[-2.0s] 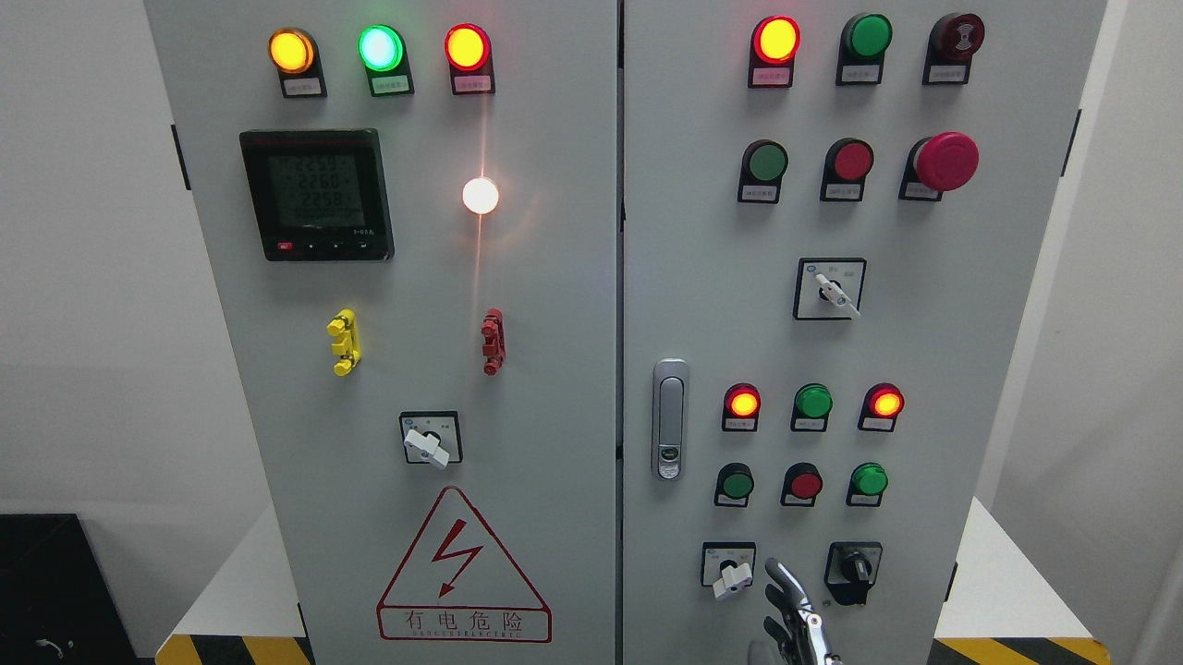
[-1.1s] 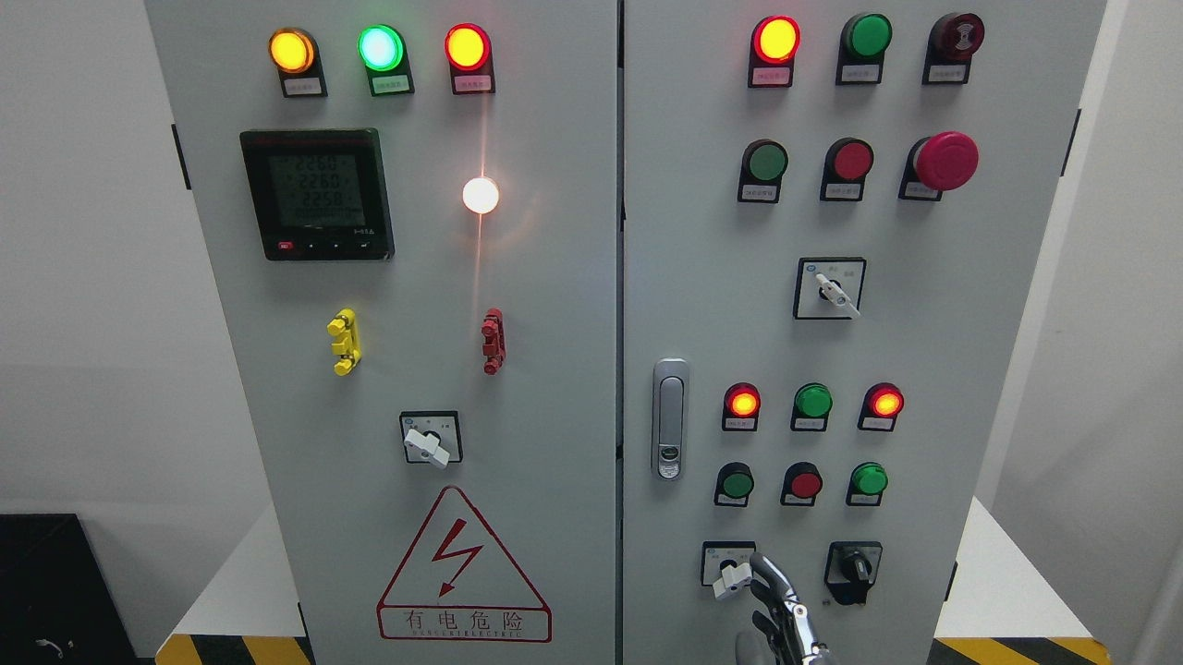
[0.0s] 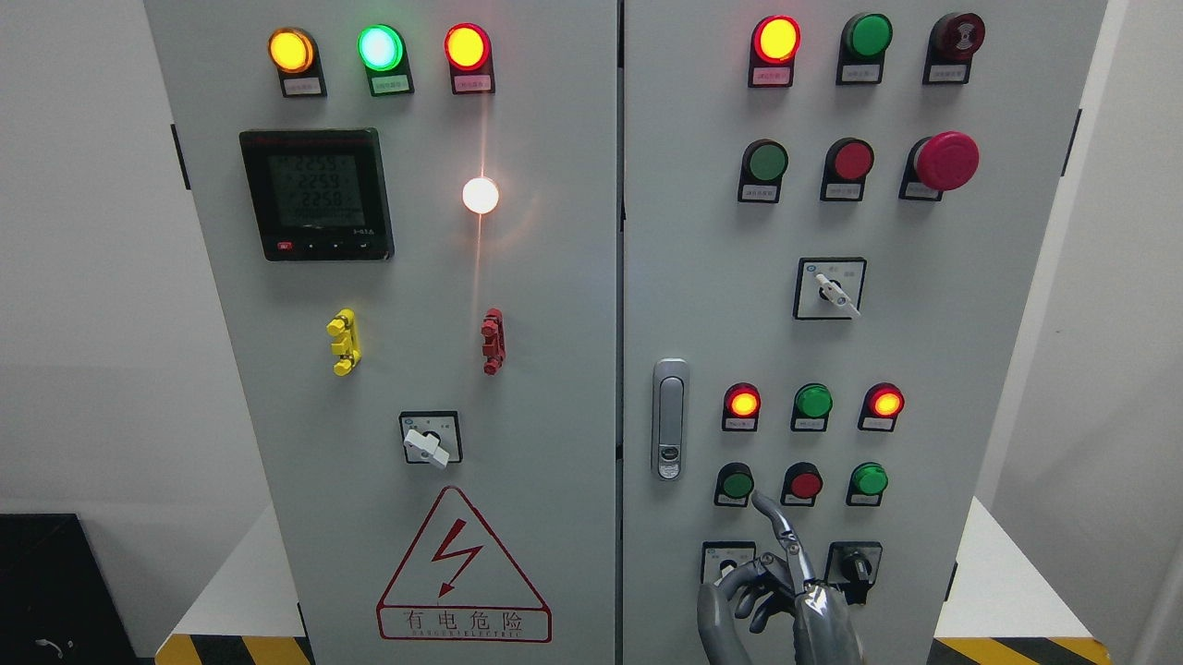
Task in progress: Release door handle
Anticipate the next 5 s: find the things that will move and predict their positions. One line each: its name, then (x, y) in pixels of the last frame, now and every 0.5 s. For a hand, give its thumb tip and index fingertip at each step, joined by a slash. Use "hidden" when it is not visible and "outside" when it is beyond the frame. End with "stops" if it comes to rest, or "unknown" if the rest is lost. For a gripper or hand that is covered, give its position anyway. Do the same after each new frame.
five-fingered robot hand: (708, 586)/(754, 495) (684, 569)/(739, 469) (673, 562)/(727, 460) (658, 563)/(703, 462) (654, 557)/(692, 458) (654, 551)/(689, 455) (654, 543)/(688, 447) (649, 545)/(681, 449) (644, 546)/(675, 451) stops

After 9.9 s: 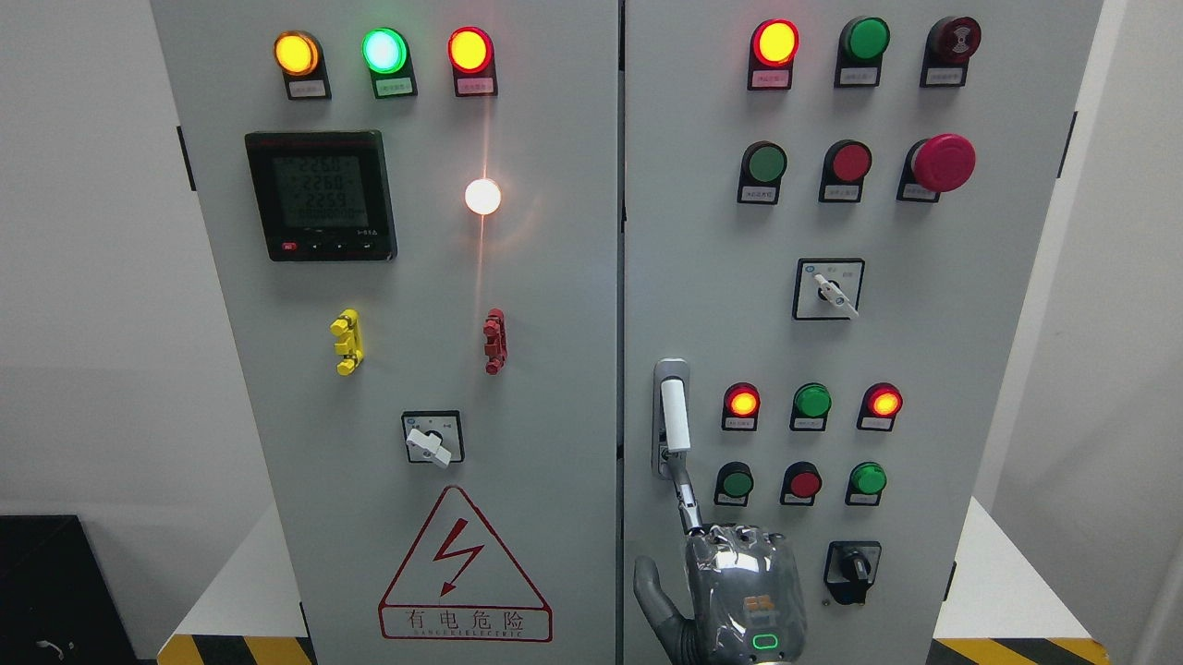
five-fingered robot hand: (643, 558)/(675, 458) (643, 565)/(675, 460) (642, 567)/(674, 462) (642, 569)/(673, 463) (641, 568)/(673, 463) (641, 568)/(673, 462) (641, 567)/(673, 462) (640, 567)/(673, 462) (640, 564)/(672, 461) (640, 558)/(671, 470) (640, 552)/(671, 488)

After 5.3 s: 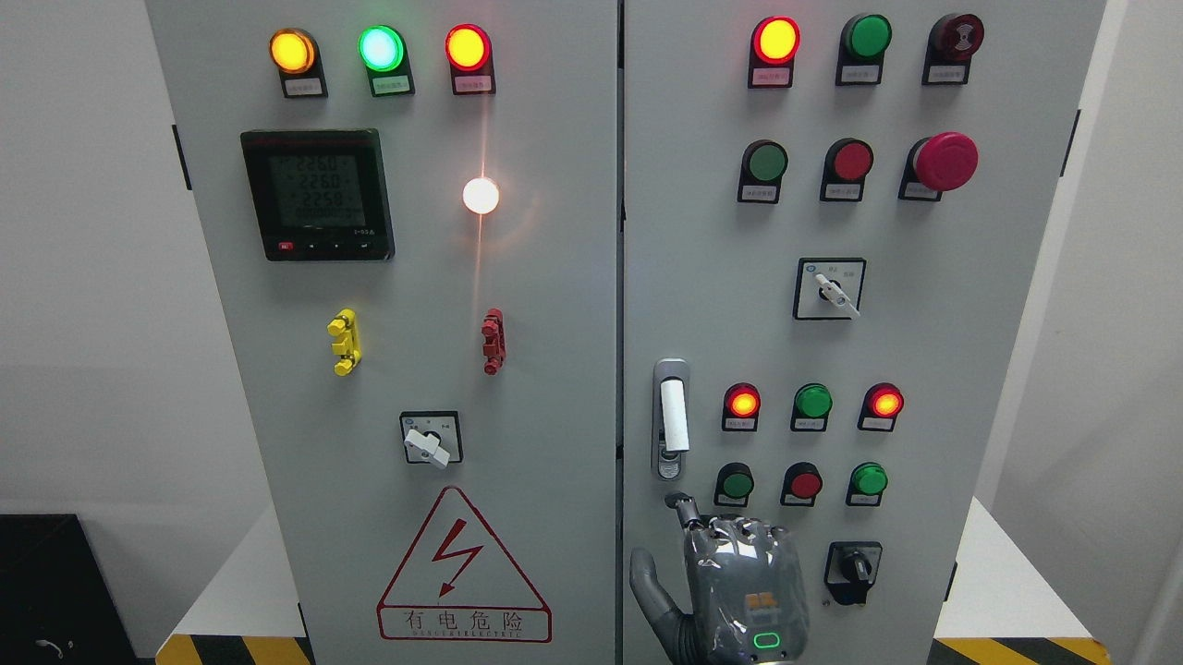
five-fingered robot hand: (640, 549)/(671, 499) (640, 557)/(670, 510) (640, 579)/(672, 544) (638, 589)/(686, 581) (635, 575)/(700, 594) (633, 526)/(704, 562) (636, 495)/(704, 526) (641, 476)/(706, 507) (648, 466)/(709, 499) (654, 455)/(712, 491) (656, 449)/(713, 488)

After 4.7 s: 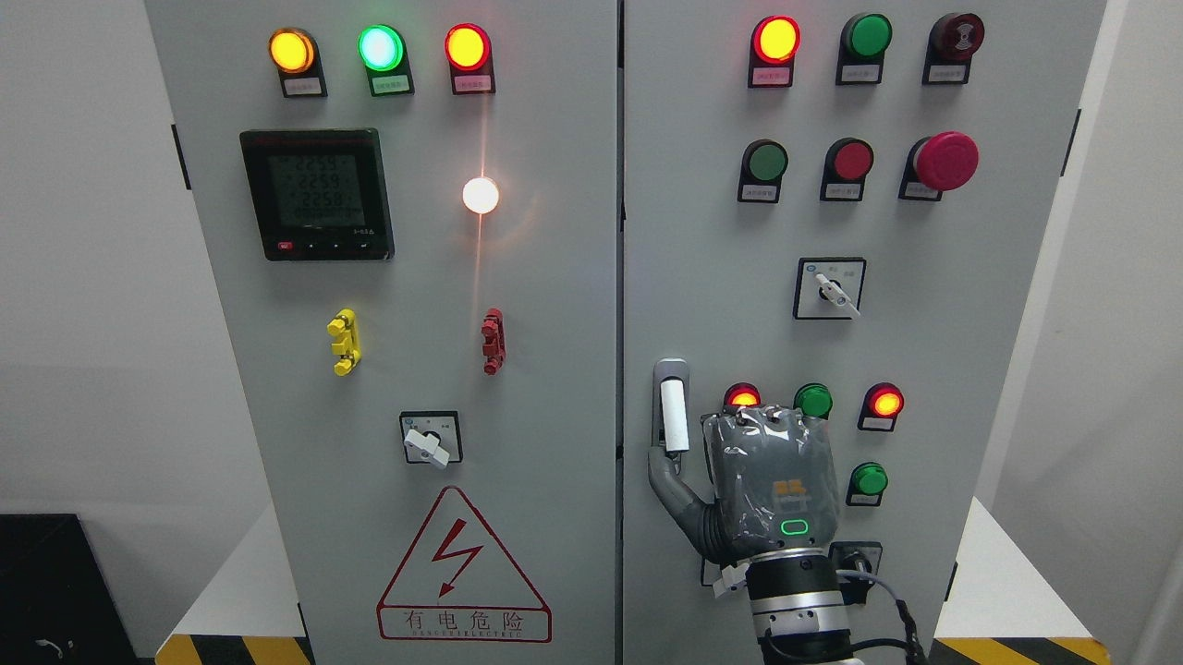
robot's right hand: (696, 459) (696, 459) (696, 455) (699, 453) (701, 453) (704, 452) (707, 452) (709, 452) (712, 451) stops

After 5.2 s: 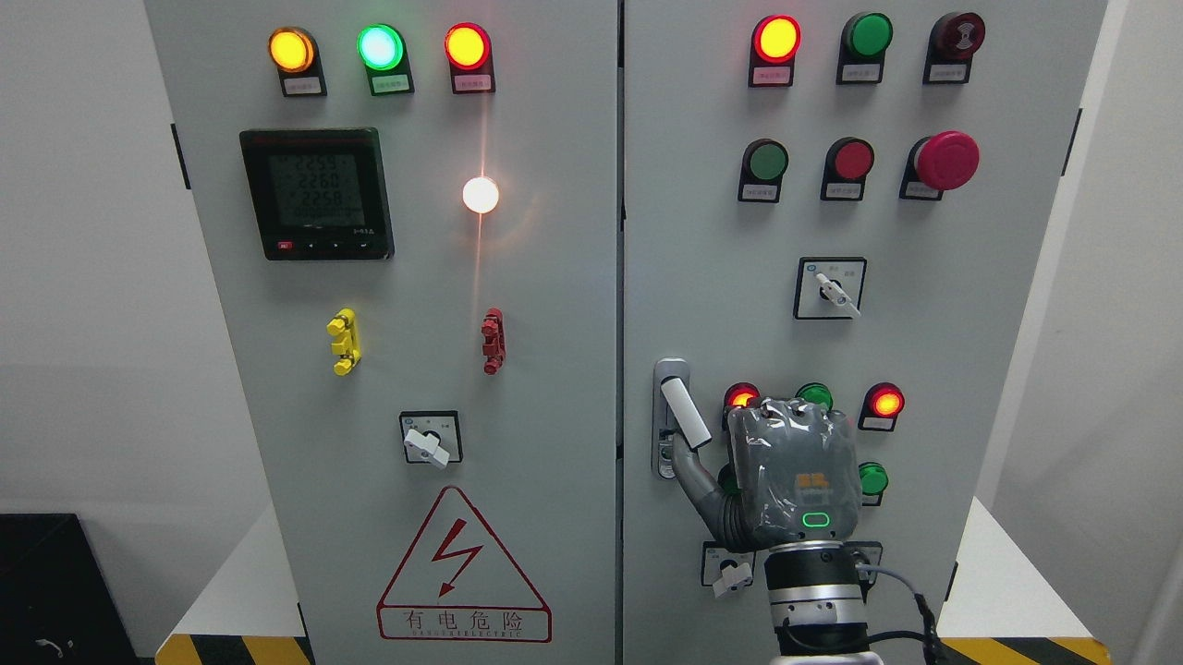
five-fingered robot hand: (678, 440)/(734, 480) (682, 438)/(737, 480) (684, 436)/(739, 478) (687, 435)/(742, 478) (689, 433)/(745, 478) (692, 431)/(748, 477) (695, 430)/(750, 476) (698, 428)/(753, 475) stops

